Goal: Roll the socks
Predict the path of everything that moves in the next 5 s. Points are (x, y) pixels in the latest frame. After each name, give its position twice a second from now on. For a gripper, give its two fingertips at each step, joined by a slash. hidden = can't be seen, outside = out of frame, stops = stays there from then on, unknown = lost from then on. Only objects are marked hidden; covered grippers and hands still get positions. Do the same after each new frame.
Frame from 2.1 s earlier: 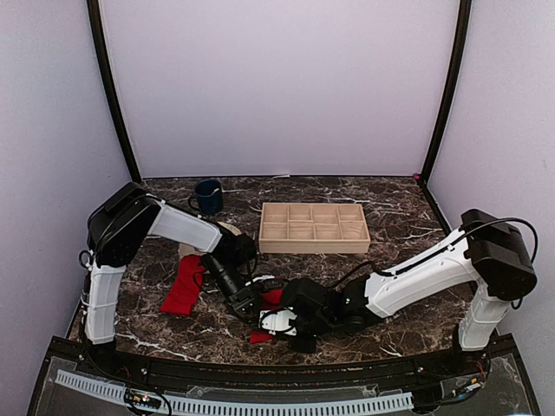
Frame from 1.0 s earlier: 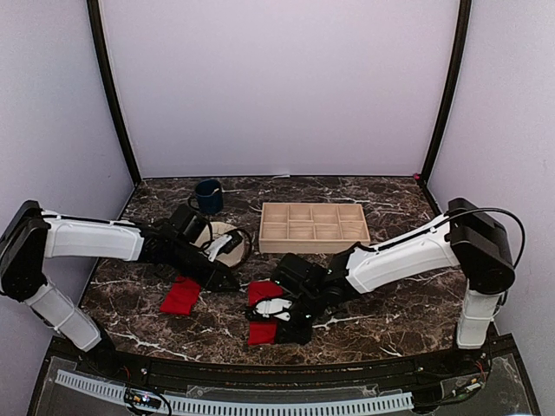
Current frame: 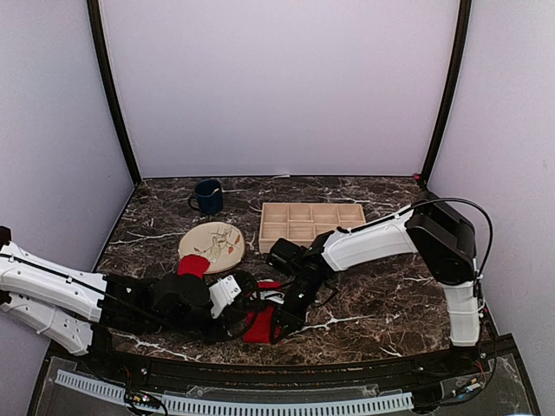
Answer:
red sock: (262, 312) (262, 313) (263, 313) (264, 314) (264, 314) (265, 315) (267, 315) stops
robot's left gripper: (241, 307)/(246, 315) (250, 334)/(253, 347) (249, 334)/(253, 350) (256, 332)/(258, 346) (256, 339)/(257, 351) (257, 337)/(258, 350) (261, 339)/(261, 348) (265, 343)/(266, 346) (273, 348)/(273, 351) (270, 352)/(270, 355) (260, 342)/(260, 344)
robot's right gripper: (273, 341)/(273, 341) (274, 342)/(274, 341) (274, 343)/(275, 343) (275, 344)/(275, 343) (275, 344)/(275, 344) (275, 345)/(276, 345) (277, 346)/(277, 346) (279, 347)/(280, 345) (282, 342)/(285, 337) (287, 333)/(292, 324) (302, 298)/(325, 283)

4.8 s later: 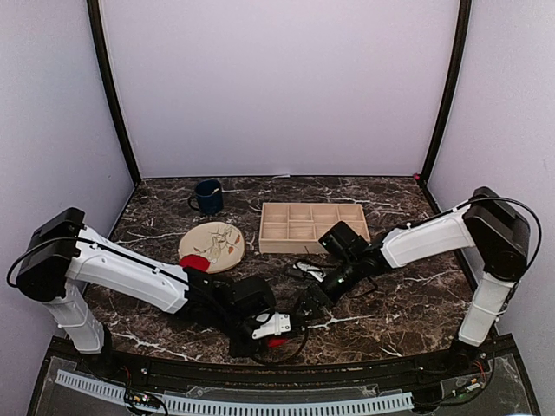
red sock: (271, 318) (268, 315) (270, 314) (276, 311) (283, 314) (289, 323) (287, 321) (281, 319) (278, 318) stops
robot's left gripper: (265, 345)/(265, 348) (262, 339)/(262, 342) (269, 339)/(268, 342) (281, 335)/(281, 338) (307, 325)/(307, 329) (295, 357)/(294, 361) (281, 346)/(281, 349) (276, 343)/(276, 345) stops
robot's right gripper: (291, 319)/(304, 308) (316, 258)/(346, 248) (331, 262)/(356, 251) (328, 289)/(351, 272) (345, 283)/(371, 269) (347, 289)/(372, 276) (327, 315)/(346, 296) (308, 340)/(319, 319) (290, 350)/(296, 330) (287, 353)/(290, 341) (286, 343)/(286, 341)

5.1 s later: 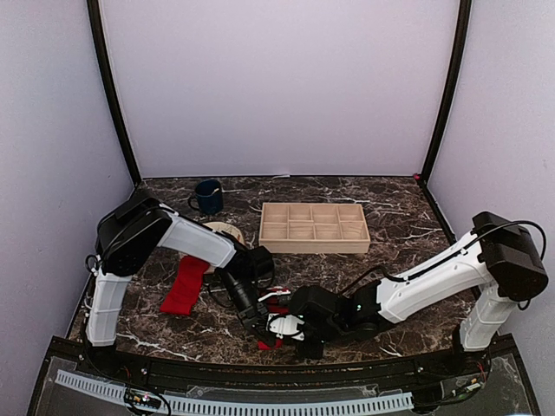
robot's left gripper: (272, 344)/(272, 345) (269, 329)/(270, 332) (261, 319)/(263, 323) (253, 302)/(256, 308) (245, 287)/(250, 294) (253, 305)/(257, 316) (263, 325)/(263, 338) (264, 331)/(263, 344) (268, 334)/(266, 347) (269, 330)/(268, 343) (273, 338)/(273, 343)

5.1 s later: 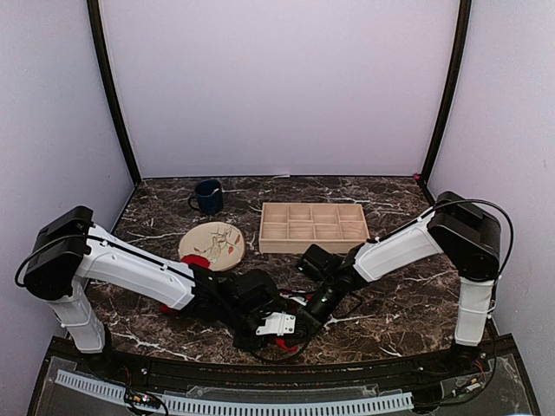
robot's left gripper: (273, 339)/(273, 343) (276, 345)/(276, 347) (271, 341)/(271, 344) (271, 342)/(271, 344) (271, 344)/(271, 346) (270, 344)/(270, 346) (270, 344)/(270, 346) (270, 344)/(270, 346) (270, 343)/(270, 347) (265, 340)/(266, 345) (261, 335)/(263, 341)
robot's right gripper: (287, 345)/(287, 345) (287, 338)/(291, 336) (296, 325)/(301, 323) (313, 312)/(319, 309) (304, 326)/(310, 318) (290, 345)/(295, 333) (287, 346)/(293, 332) (286, 346)/(289, 338) (287, 346)/(287, 345) (285, 345)/(285, 344) (284, 342)/(285, 342)

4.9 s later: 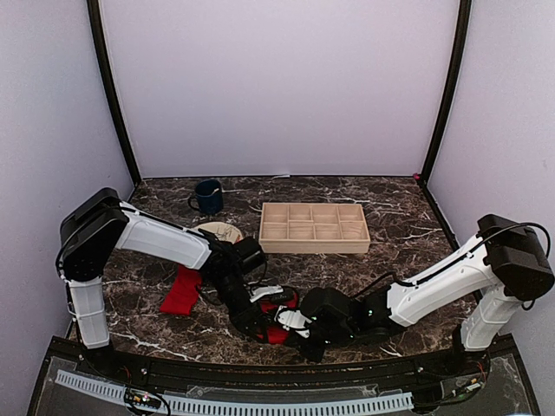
robot's left gripper: (261, 336)/(263, 341) (255, 328)/(257, 334) (244, 316)/(249, 322) (234, 310)/(240, 317) (231, 295)/(238, 304) (238, 300)/(243, 314) (248, 320)/(250, 336) (261, 327)/(260, 343) (260, 324)/(258, 340) (260, 333)/(259, 340) (262, 333)/(261, 335)

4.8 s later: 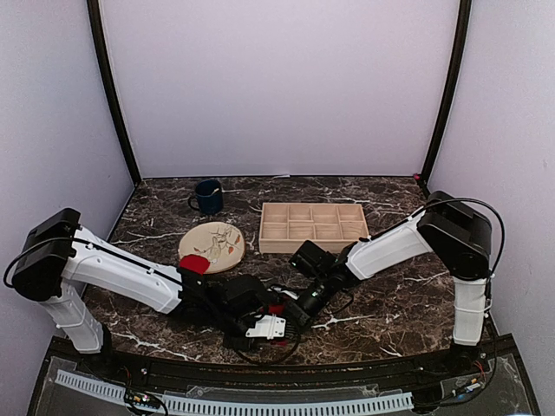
red sock: (274, 318) (275, 316) (272, 317) (267, 318) (266, 322) (264, 324) (264, 325) (263, 325) (263, 325) (263, 321) (263, 319)
robot's left gripper: (262, 335)/(262, 338) (263, 334)/(263, 336) (262, 337)/(262, 340) (259, 334)/(259, 336) (259, 342)/(258, 344) (258, 343)/(258, 345) (258, 345)/(257, 347) (258, 345)/(257, 347) (256, 344)/(256, 348) (251, 336)/(252, 341) (245, 329)/(248, 336)
robot's right gripper: (277, 339)/(278, 339) (277, 333)/(283, 333) (289, 325)/(295, 325) (299, 309)/(306, 306) (292, 323)/(299, 311) (278, 345)/(282, 328) (276, 351)/(279, 333) (273, 349)/(275, 337) (272, 346)/(272, 343) (271, 342)/(272, 340) (269, 340)/(269, 338)

